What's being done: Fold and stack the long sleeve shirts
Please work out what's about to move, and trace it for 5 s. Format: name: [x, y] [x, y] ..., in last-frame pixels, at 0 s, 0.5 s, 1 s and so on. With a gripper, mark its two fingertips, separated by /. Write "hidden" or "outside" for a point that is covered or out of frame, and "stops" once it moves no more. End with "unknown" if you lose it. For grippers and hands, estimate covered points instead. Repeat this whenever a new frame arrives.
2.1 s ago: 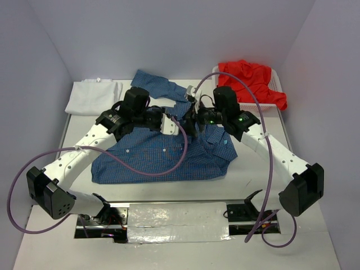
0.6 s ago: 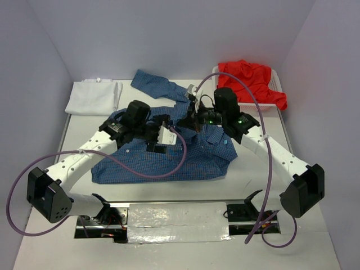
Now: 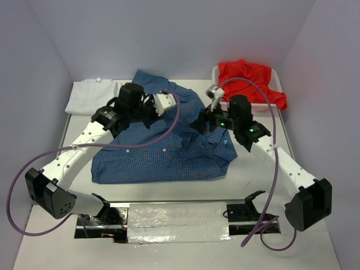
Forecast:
robot's left gripper: [164, 117]/[164, 117] [147, 126]/[147, 126] [143, 145]/[143, 145] [151, 130]/[151, 130] [158, 111]/[158, 111] [157, 106]/[157, 106] [160, 126]/[160, 126] [147, 138]/[147, 138] [144, 138]/[144, 138] [143, 141]/[143, 141] [144, 138]/[144, 138]
robot's right gripper: [190, 124]/[198, 117] [212, 131]/[223, 132] [215, 146]/[227, 148] [221, 150]/[221, 150] [225, 147]/[225, 147] [220, 141]/[230, 143] [207, 131]/[217, 129] [186, 152]/[189, 135] [172, 156]/[171, 140] [159, 157]/[156, 140] [156, 152]/[156, 151]

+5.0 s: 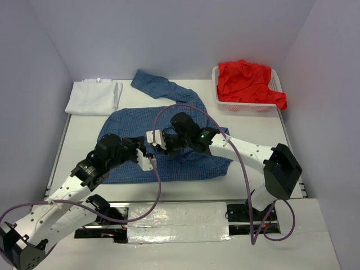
robot's left gripper: [144, 138]/[144, 138] [153, 123]/[153, 123] [152, 115]/[152, 115] [146, 126]/[146, 126] [144, 124]/[144, 124] [136, 144]/[136, 144] [134, 149]/[134, 149] [133, 158]/[133, 158] [143, 137]/[143, 137] [150, 124]/[150, 124] [160, 129]/[160, 129]
robot's right gripper: [156, 152]/[156, 151] [169, 138]/[169, 138] [182, 162]/[188, 149] [192, 153]/[203, 146] [195, 147]/[195, 147] [187, 170]/[190, 168] [186, 179]/[193, 172] [165, 168]/[168, 155] [155, 164]/[155, 149] [166, 131]/[166, 131] [180, 124]/[193, 111]

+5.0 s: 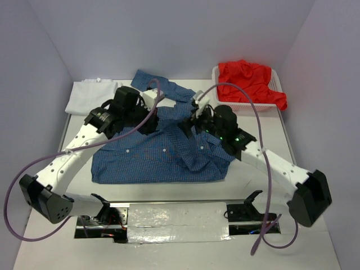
robot's left gripper: [159, 128]/[159, 128] [156, 118]/[156, 118] [150, 111]/[150, 111] [150, 100]/[150, 100] [155, 102]/[155, 102] [157, 104]/[157, 104] [156, 108]/[156, 108] [156, 108]/[156, 108] [157, 106]/[157, 106] [161, 99]/[161, 99] [167, 104]/[167, 104]
robot's right gripper: [178, 123]/[191, 111] [185, 130]/[191, 118] [176, 131]/[180, 120] [192, 105]/[192, 105] [195, 118]/[207, 111] [207, 144]/[215, 144] [201, 159]/[212, 159] [202, 156]/[213, 157] [211, 157]/[213, 158] [219, 155]/[222, 156] [211, 146]/[211, 146]

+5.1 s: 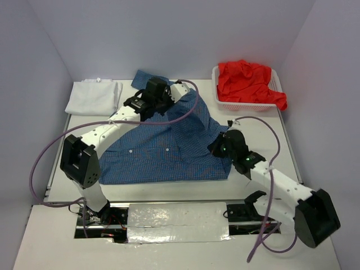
robot's left gripper: [168, 104]/[168, 104] [174, 101]/[174, 101] [179, 136]/[179, 136] [189, 163]/[189, 165] [191, 161]/[190, 179] [186, 160]/[183, 178] [192, 175]/[186, 190] [193, 181]/[193, 181] [197, 179]/[197, 179] [196, 184]/[196, 184] [188, 160]/[188, 160]
robot's right gripper: [209, 146]/[209, 146] [198, 149]/[198, 149] [209, 138]/[212, 141] [223, 152]/[229, 155] [220, 153]/[227, 156] [210, 170]/[218, 173] [207, 176]/[213, 180] [210, 179]/[210, 179] [216, 176]/[216, 176] [216, 185]/[216, 185] [205, 167]/[205, 167]

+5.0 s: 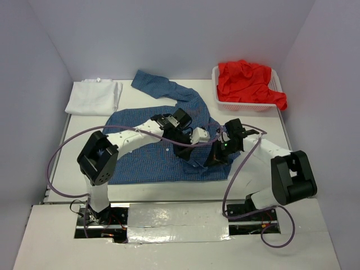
robot's left gripper: [188, 159]/[188, 159] [184, 145]/[187, 150] [178, 139]/[186, 147] [175, 140]/[176, 149] [188, 161]/[185, 172] [189, 166]/[187, 171] [190, 168]/[190, 168] [189, 168]/[189, 168] [191, 168]/[184, 184] [166, 131]/[171, 148] [84, 153]/[101, 159]
robot's right gripper: [205, 166]/[205, 166] [207, 154]/[212, 156] [215, 144]/[220, 146] [214, 159]/[220, 162] [210, 161]/[216, 165] [210, 163]/[215, 166] [212, 168]/[212, 168] [215, 169]/[215, 169] [215, 175]/[221, 178] [218, 156]/[232, 164] [218, 168]/[233, 177]

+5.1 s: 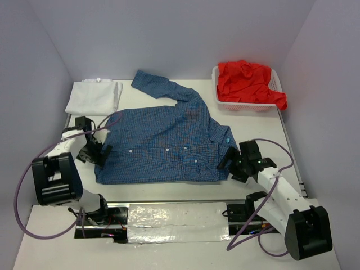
blue checked long sleeve shirt: [168, 141] [168, 141] [168, 143] [169, 152] stops
robot's left gripper: [86, 162]/[102, 168] [92, 168]/[101, 172] [97, 173]/[97, 173] [89, 179]/[99, 186] [80, 144]/[94, 154] [103, 114]/[115, 120] [151, 83]/[164, 89] [154, 93]/[168, 95] [159, 100]/[172, 97] [172, 99]/[172, 99] [188, 83]/[188, 83]
robot's right gripper: [217, 167]/[231, 177] [219, 173]/[221, 175] [224, 175]/[224, 175] [225, 184]/[231, 188] [228, 158]/[239, 165] [202, 101]/[213, 103] [201, 125]/[211, 127] [205, 134]/[215, 136] [205, 135]/[215, 136] [208, 139]/[218, 140] [214, 147]/[224, 149]

